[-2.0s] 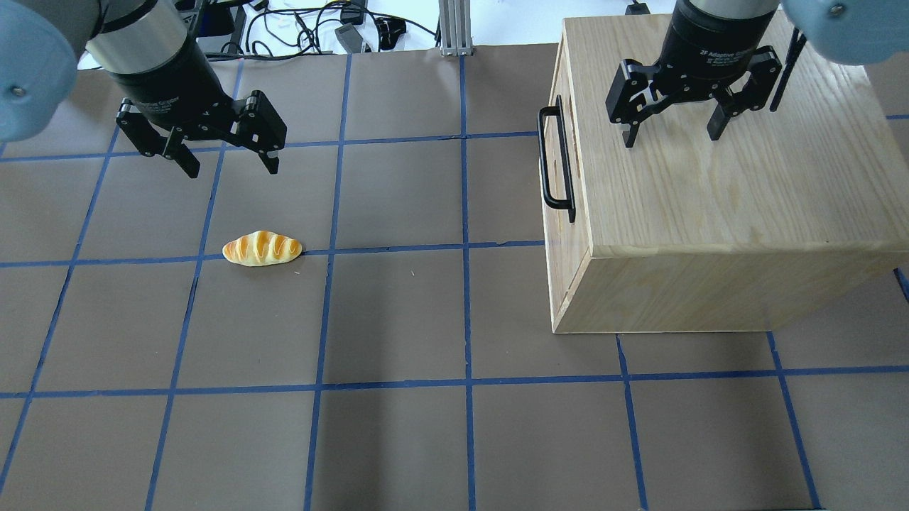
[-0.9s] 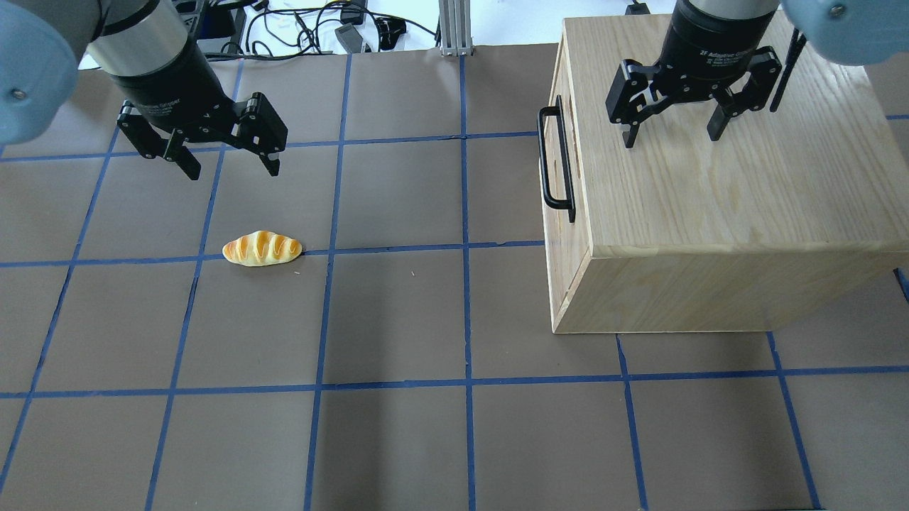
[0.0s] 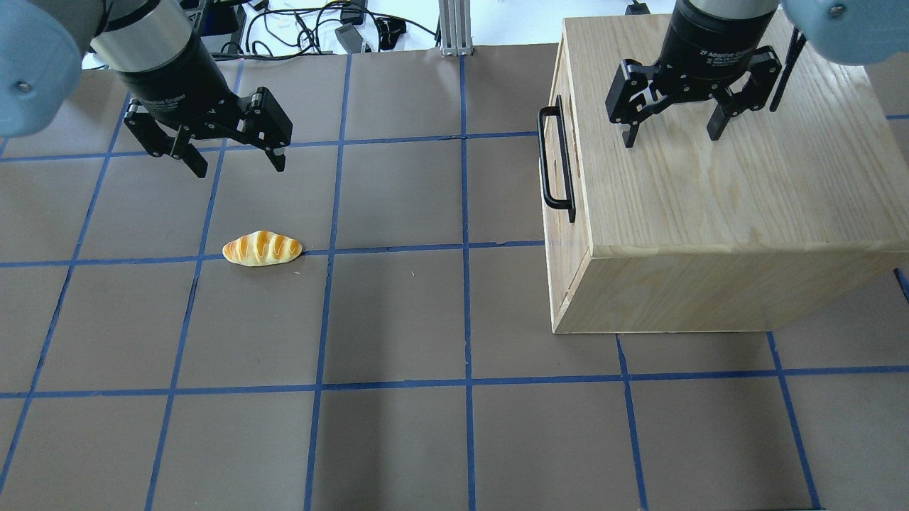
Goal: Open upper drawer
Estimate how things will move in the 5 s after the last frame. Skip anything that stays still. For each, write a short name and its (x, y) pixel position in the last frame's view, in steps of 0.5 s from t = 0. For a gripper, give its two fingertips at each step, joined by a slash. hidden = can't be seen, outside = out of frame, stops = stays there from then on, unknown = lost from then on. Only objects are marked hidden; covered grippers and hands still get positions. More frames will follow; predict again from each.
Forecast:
robot's left gripper: (208, 171)/(280, 167) (225, 162)/(295, 157) (267, 156)/(335, 146) (348, 154)/(413, 140) (413, 154)/(475, 138) (464, 159)/(524, 140) (486, 171)/(547, 154) (489, 173)/(551, 158) (490, 176)/(551, 161) (493, 180)/(553, 166) (493, 183)/(552, 170)

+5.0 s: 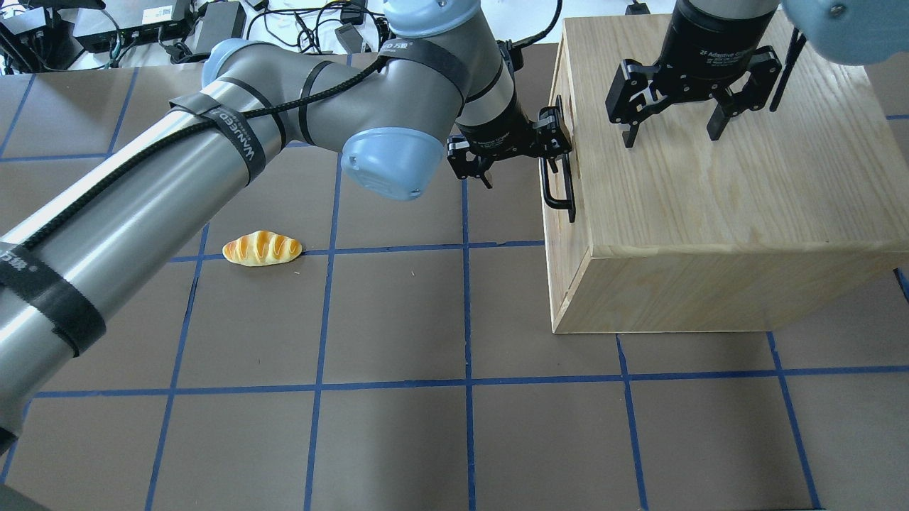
wooden drawer with black handle: (693, 160) (693, 160) (690, 160) (686, 160) (673, 160) (659, 162) (643, 162) (624, 162) (615, 162) stops
robot's left gripper: (493, 183)/(552, 170) (491, 182)/(551, 170) (489, 180)/(549, 170) (481, 177)/(541, 170) (468, 171)/(528, 166) (450, 165)/(509, 159) (439, 160)/(498, 155) (419, 154)/(478, 150) (411, 153)/(470, 149) (394, 150)/(452, 147) (395, 147)/(454, 145)

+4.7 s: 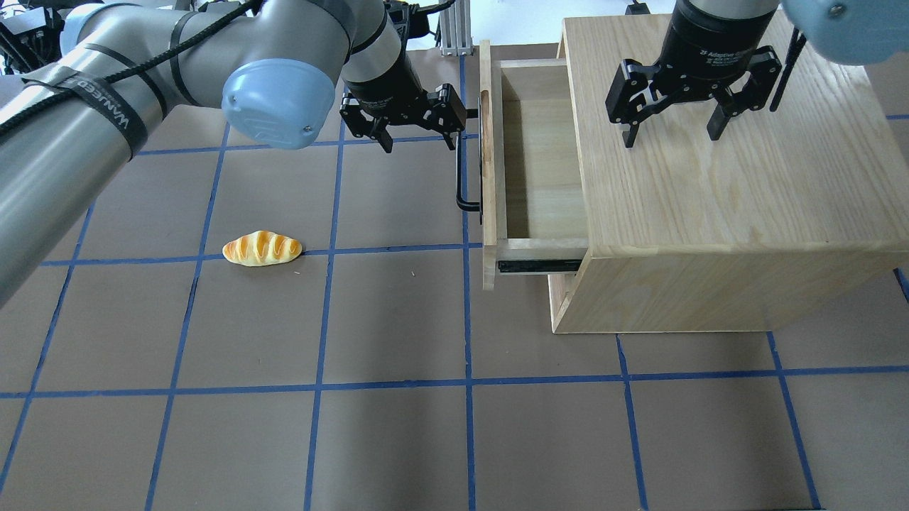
wooden drawer with black handle: (608, 162) (608, 162) (609, 162) (611, 162) (610, 162) (606, 162) (593, 163) (584, 163) (577, 163) (572, 163) (566, 163)
robot's left gripper: (393, 148)/(451, 146) (399, 151)/(457, 148) (405, 153)/(463, 150) (407, 151)/(465, 147) (408, 156)/(465, 152) (398, 151)/(455, 150) (390, 148)/(447, 148) (381, 146)/(438, 147) (376, 143)/(434, 145) (369, 140)/(427, 143) (358, 136)/(417, 141)

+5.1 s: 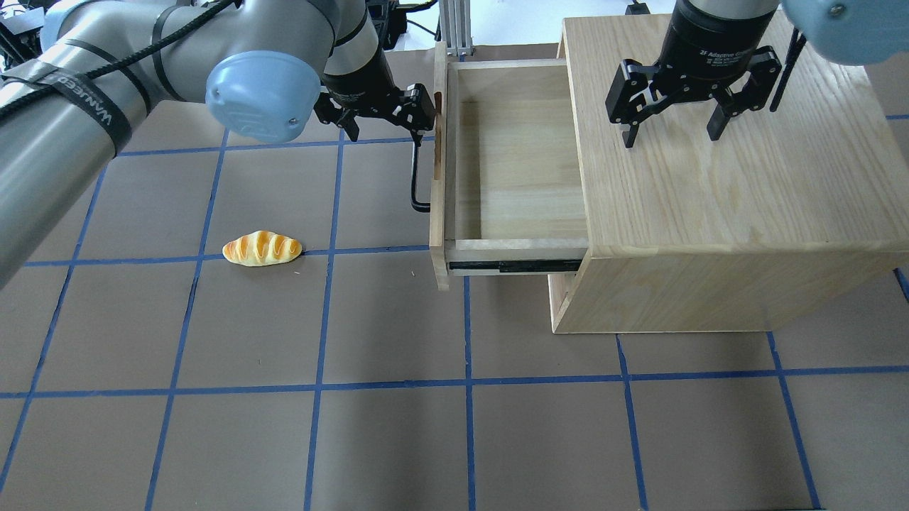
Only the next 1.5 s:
robot's left gripper: (355, 137)/(415, 142) (322, 136)/(387, 138) (206, 125)/(279, 123) (143, 144)/(220, 140)

